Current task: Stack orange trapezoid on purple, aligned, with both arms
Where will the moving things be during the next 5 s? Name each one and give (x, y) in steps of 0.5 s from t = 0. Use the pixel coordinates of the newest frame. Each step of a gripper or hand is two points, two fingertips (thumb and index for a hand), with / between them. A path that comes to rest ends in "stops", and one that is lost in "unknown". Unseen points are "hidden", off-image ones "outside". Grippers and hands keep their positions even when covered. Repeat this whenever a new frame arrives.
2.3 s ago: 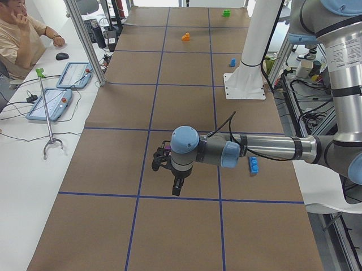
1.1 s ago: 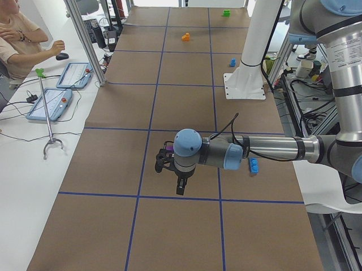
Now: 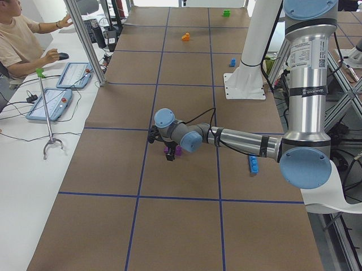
purple trapezoid block: (173, 150) (172, 148) (171, 146) (171, 145) (168, 127) (169, 107) (175, 86) (175, 82) stops
hand on the left: (57, 52)/(60, 54) (57, 48)/(60, 50) (56, 45)/(59, 47) (56, 42)/(59, 43) (56, 41)/(58, 42) (55, 40)/(58, 41) (55, 39)/(58, 40) (55, 39)/(58, 40) (55, 39)/(59, 40) (56, 42)/(59, 42) (56, 44)/(60, 44)
hand on the right: (72, 23)/(74, 16) (67, 28)/(69, 24) (62, 33)/(65, 31) (57, 38)/(61, 38) (56, 38)/(60, 38) (55, 38)/(59, 37) (54, 38)/(58, 37) (55, 38)/(59, 38) (56, 38)/(60, 39) (55, 39)/(59, 38) (55, 37)/(60, 36)
robot's left gripper: (173, 158)/(178, 143) (177, 156)/(181, 142) (177, 157)/(181, 145) (176, 150)/(178, 145) (170, 132)/(171, 127) (173, 110)/(174, 105) (180, 88)/(181, 85) stops

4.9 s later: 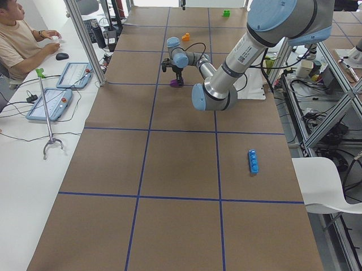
plastic drink cup: hidden hidden hidden hidden hidden hidden (66, 11) (67, 13) (64, 15) (55, 17) (47, 20)
hand on the right: (54, 39)/(59, 37) (68, 26)/(72, 22) (76, 20)/(81, 16) (80, 19)/(85, 16) (80, 17)/(85, 15) (74, 15)/(75, 10) (69, 13)/(66, 6) (70, 16)/(67, 8) (67, 19)/(63, 10) (57, 22)/(53, 12) (48, 27)/(47, 19)
robot's left gripper: (181, 86)/(181, 83) (181, 86)/(181, 83) (181, 87)/(181, 80) (178, 80)/(178, 72) (177, 74)/(177, 64) stops
robot's right gripper: (185, 10)/(183, 7) (185, 11)/(183, 7) (185, 11)/(183, 7) (184, 11)/(182, 8) (185, 19)/(184, 15) (187, 28)/(186, 24) (188, 32)/(187, 28) (188, 35)/(188, 31) (189, 39)/(188, 33) (187, 41)/(187, 36) (187, 39)/(187, 37)

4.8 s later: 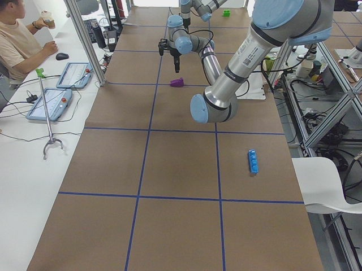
plastic drink cup: (49, 20) (44, 20) (41, 21) (41, 21) (41, 21) (55, 16) (67, 12) hidden hidden hidden hidden
hand on the right: (49, 27)/(46, 18) (47, 28)/(48, 21) (46, 29)/(49, 23) (46, 29)/(49, 23) (45, 28)/(49, 23) (58, 22)/(58, 14) (67, 17)/(64, 9) (61, 22)/(62, 16) (55, 26)/(59, 23) (56, 30)/(60, 28) (56, 33)/(61, 33)
robot's left gripper: (177, 73)/(177, 63) (178, 73)/(177, 63) (182, 84)/(182, 73) (183, 98)/(185, 87) (183, 108)/(186, 97) stops
robot's right gripper: (187, 40)/(187, 38) (186, 39)/(185, 37) (178, 43)/(178, 42) (175, 54)/(175, 52) (181, 66)/(182, 64) (179, 75)/(179, 72) (179, 77)/(179, 74) (181, 77)/(181, 74) stops

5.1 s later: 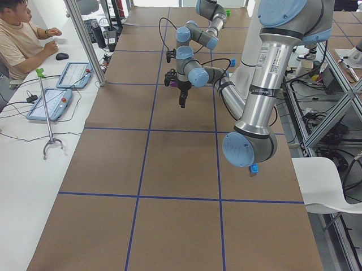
hand on the right: (57, 33)/(61, 34) (66, 36)/(70, 37) (72, 38)/(76, 38) (70, 38)/(75, 39) stops
robot's left gripper: (183, 107)/(186, 96) (183, 107)/(186, 96) (183, 106)/(186, 96) (183, 106)/(186, 95) (183, 106)/(186, 95) (183, 105)/(185, 95) (183, 105)/(185, 94) (182, 105)/(185, 94) (183, 105)/(186, 94) (178, 117)/(182, 105) (168, 141)/(175, 127)
robot's right gripper: (181, 79)/(181, 75) (181, 79)/(181, 76) (181, 79)/(181, 76) (181, 80)/(181, 76) (181, 80)/(181, 77) (181, 80)/(181, 77) (182, 81)/(182, 77) (182, 81)/(181, 72) (179, 62)/(179, 55) (175, 39)/(176, 33) (176, 19)/(176, 15)

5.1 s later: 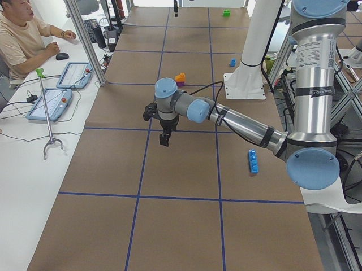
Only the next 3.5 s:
hand on the right: (68, 38)/(74, 38) (51, 17)/(52, 16) (38, 3)/(36, 0) (35, 4)/(33, 1) (33, 6)/(30, 2) stops
robot's left gripper: (166, 146)/(174, 132) (164, 167)/(172, 151) (166, 177)/(172, 160) (167, 179)/(173, 160) (166, 178)/(172, 159) (167, 178)/(172, 160) stops
robot's right gripper: (177, 17)/(177, 12) (183, 7)/(181, 2) stops

